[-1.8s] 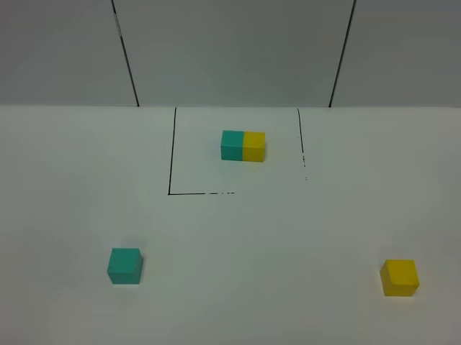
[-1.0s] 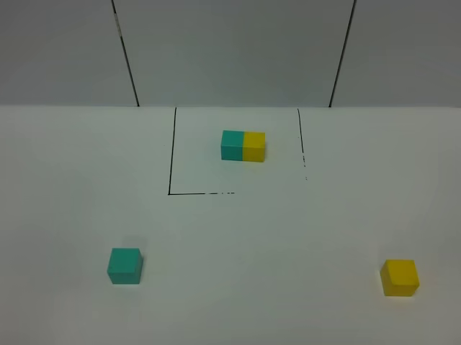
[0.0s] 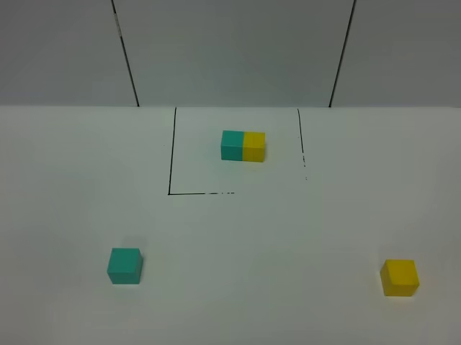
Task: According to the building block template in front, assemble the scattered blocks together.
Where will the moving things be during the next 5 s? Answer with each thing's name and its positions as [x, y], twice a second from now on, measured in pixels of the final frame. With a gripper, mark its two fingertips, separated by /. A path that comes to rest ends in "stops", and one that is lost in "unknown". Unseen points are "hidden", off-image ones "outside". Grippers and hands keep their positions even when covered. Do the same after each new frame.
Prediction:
teal cube: [125, 266] [125, 266] [125, 266] [125, 266] [125, 266] [125, 266] [125, 266] [124, 269] [120, 219] [161, 222] [185, 230]
left gripper: outside outside outside [50, 247]/[107, 251] [87, 248]/[146, 253] [99, 262]/[154, 268] [103, 273]/[156, 277] [106, 272]/[142, 277] [112, 214]/[135, 231] [161, 214]/[165, 236] [187, 221]/[186, 243]

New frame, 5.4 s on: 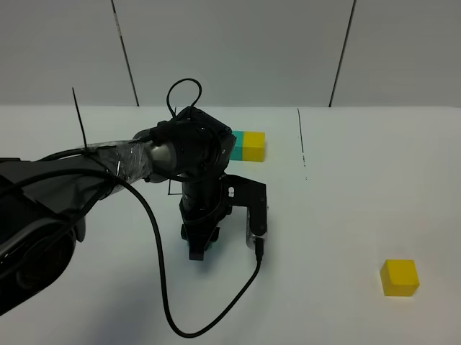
left gripper: [202, 228]/[201, 249] [204, 230]/[202, 251] [205, 231]/[203, 254] [206, 223]/[205, 258] [172, 192]/[182, 233] [78, 179]/[91, 203] outside outside outside outside outside

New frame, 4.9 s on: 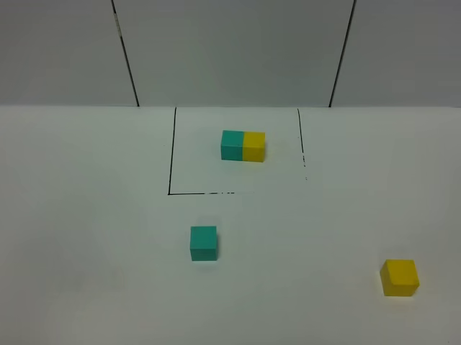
right gripper: outside outside outside outside outside outside outside outside outside [416, 266]/[460, 261] [392, 286]/[448, 277]

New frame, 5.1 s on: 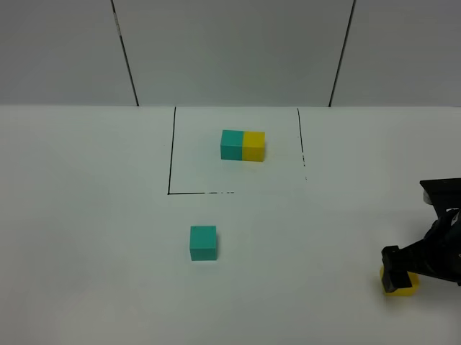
yellow cube: [400, 277] [400, 277] [401, 277] [401, 264] [347, 217] [289, 223] [257, 234] [245, 241] [236, 243] [230, 242] [229, 241]
right gripper: [388, 290]/[445, 280] [371, 279]/[428, 271] [372, 287]/[429, 285] [387, 272]/[420, 260] [345, 233]/[352, 208] [290, 238]/[289, 213] [258, 248]/[257, 224] [244, 255]/[245, 231] [234, 258]/[236, 233] [227, 257]/[230, 231] [226, 263]/[230, 229]

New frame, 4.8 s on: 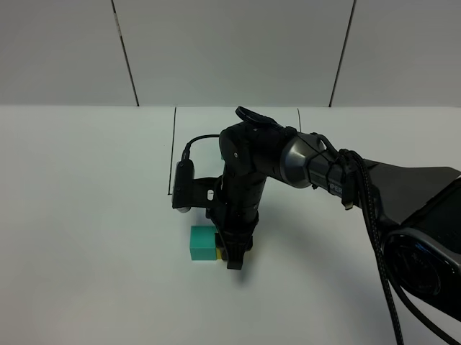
right gripper: [227, 257]/[230, 231] [227, 273]/[232, 222] [256, 211]/[274, 175] [416, 148]/[455, 119] outside outside outside outside outside outside outside

